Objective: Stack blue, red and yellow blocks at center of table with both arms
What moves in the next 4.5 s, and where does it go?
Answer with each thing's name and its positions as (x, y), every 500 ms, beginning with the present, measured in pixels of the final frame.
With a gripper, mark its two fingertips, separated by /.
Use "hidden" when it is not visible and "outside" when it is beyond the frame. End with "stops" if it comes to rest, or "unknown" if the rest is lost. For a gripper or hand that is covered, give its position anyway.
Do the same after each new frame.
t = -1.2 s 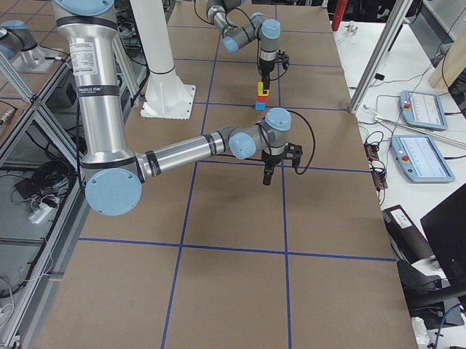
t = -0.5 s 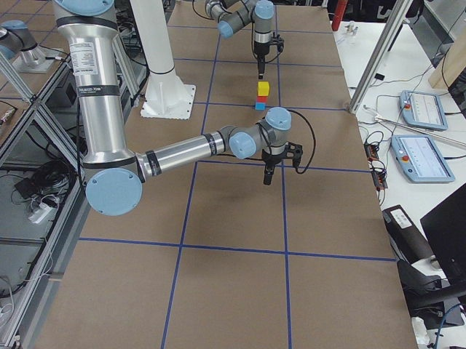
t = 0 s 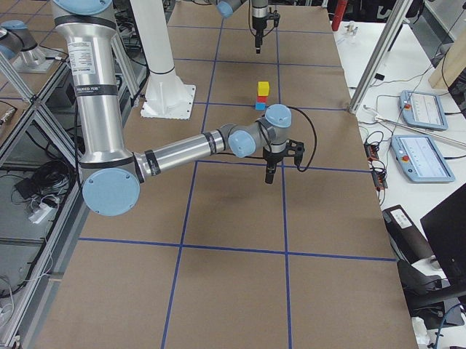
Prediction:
robot's left gripper: (265, 31)/(262, 39) (276, 7)/(271, 14) outside/(273, 2) outside outside outside outside outside outside outside
robot's right gripper: (272, 164)/(269, 183) (261, 176)/(259, 197) (256, 196)/(256, 220) (260, 195)/(260, 219) (258, 197)/(258, 220) (259, 199)/(259, 222) stops

